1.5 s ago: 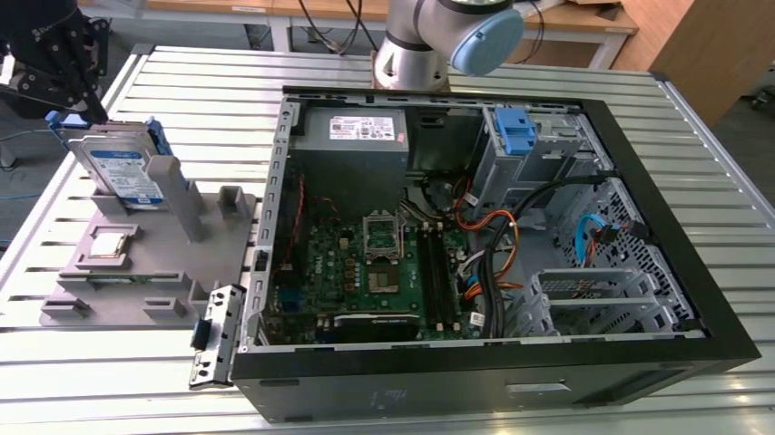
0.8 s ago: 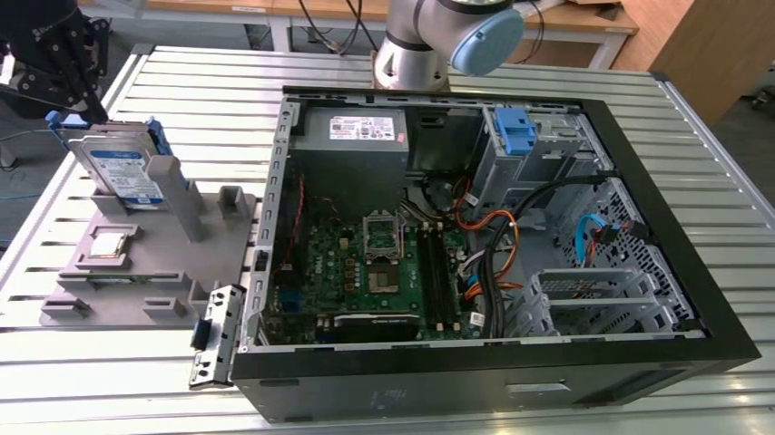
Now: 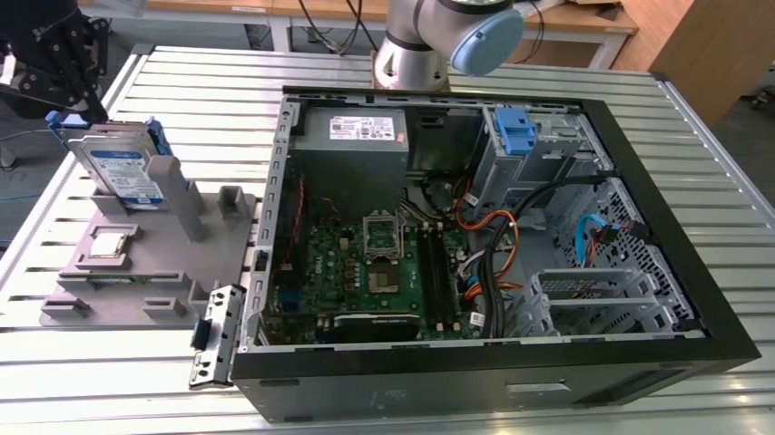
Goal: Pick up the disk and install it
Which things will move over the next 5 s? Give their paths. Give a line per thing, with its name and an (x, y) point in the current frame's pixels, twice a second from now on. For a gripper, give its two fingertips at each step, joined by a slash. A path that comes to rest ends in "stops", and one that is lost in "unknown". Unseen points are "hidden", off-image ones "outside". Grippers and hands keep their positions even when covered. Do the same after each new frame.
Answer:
gripper: (97, 120)/(97, 121) (97, 120)/(97, 121) (99, 121)/(99, 121) (100, 122)/(100, 122) (100, 122)/(100, 122) (101, 122)/(100, 122) (101, 122)/(101, 122) (101, 122)/(101, 122) (102, 120)/(99, 124) (106, 114)/(94, 130) (109, 109)/(90, 134)

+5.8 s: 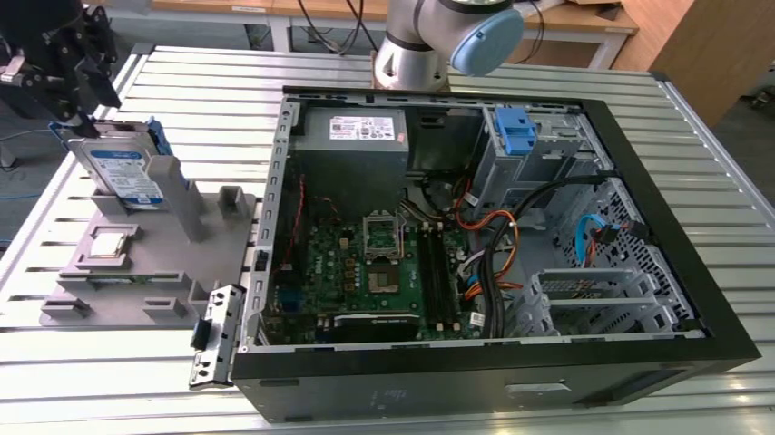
gripper: (111, 107)/(89, 136) (111, 109)/(92, 137) (112, 111)/(94, 140) (113, 113)/(97, 143) (113, 116)/(99, 145) (111, 117)/(97, 146) (112, 118)/(97, 147) (112, 118)/(97, 147) (113, 116)/(98, 145) (116, 119)/(101, 148) (118, 123)/(103, 152)

